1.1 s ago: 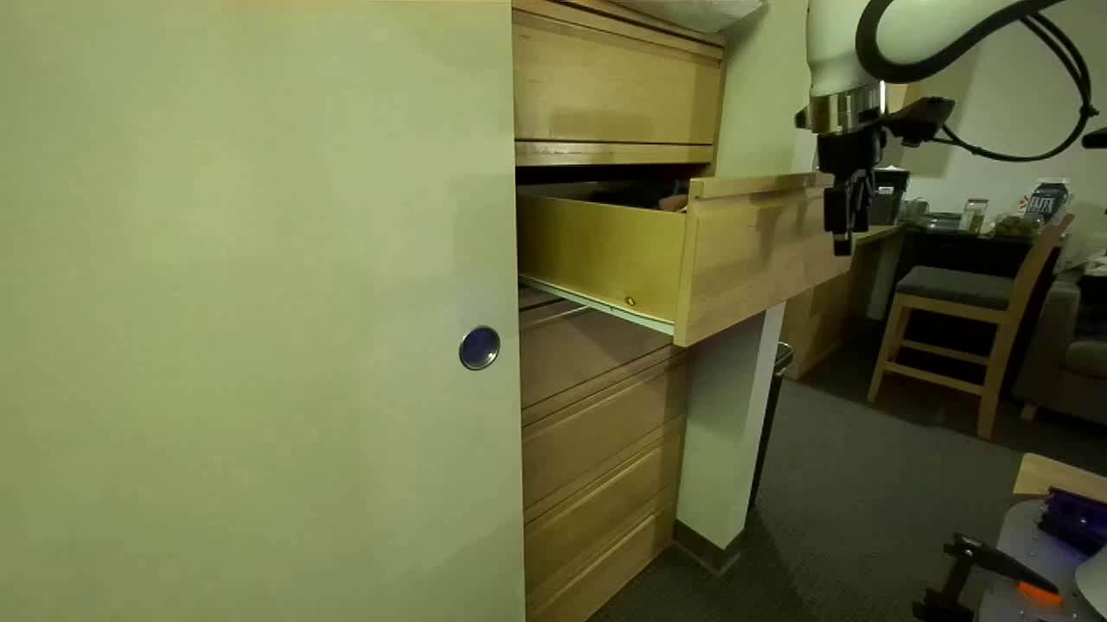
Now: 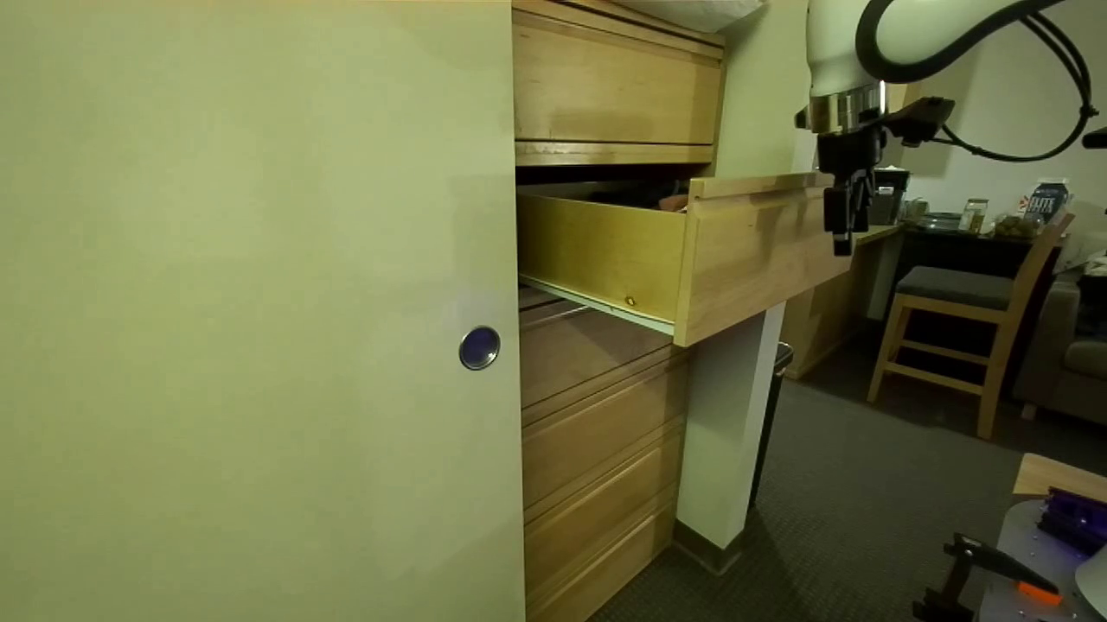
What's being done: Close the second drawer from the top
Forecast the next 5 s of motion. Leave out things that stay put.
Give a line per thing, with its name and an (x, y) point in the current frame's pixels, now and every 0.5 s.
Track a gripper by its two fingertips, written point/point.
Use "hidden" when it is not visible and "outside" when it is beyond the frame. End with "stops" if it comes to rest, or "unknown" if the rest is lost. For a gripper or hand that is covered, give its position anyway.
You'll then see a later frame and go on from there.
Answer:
wooden drawer: (701, 252) (701, 252) (701, 252) (701, 252) (701, 252) (701, 252) (701, 252) (696, 249) (682, 244) (665, 239) (646, 232)
gripper: (861, 232)/(844, 254) (861, 232)/(844, 254) (860, 232)/(843, 254) (858, 230)/(842, 252) (854, 232)/(841, 259) (826, 222)/(815, 251) (806, 216)/(795, 245) (800, 214)/(791, 247) (779, 211)/(774, 247) (749, 207)/(739, 240) (709, 203)/(694, 230)

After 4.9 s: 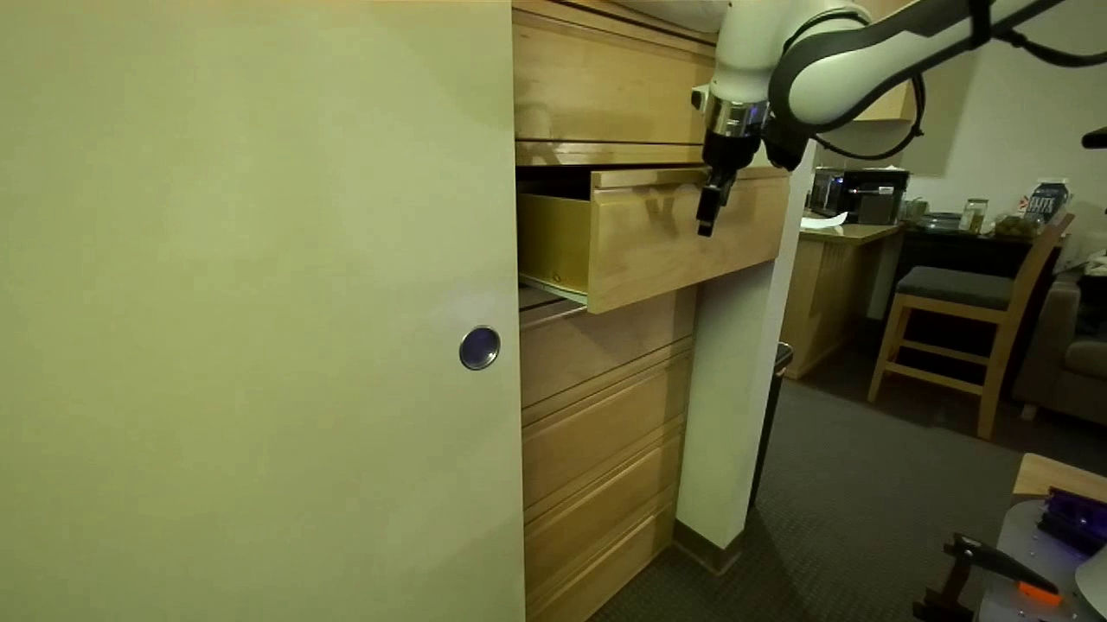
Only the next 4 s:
wooden drawer: (650, 233) (634, 228) (619, 223) stops
gripper: (720, 205)/(705, 233) (685, 199)/(668, 224) (657, 198)/(638, 222) (627, 199)/(607, 223) (630, 199)/(609, 223) (639, 204)/(620, 226) (677, 198)/(660, 221) (732, 207)/(720, 233) (786, 227)/(781, 257)

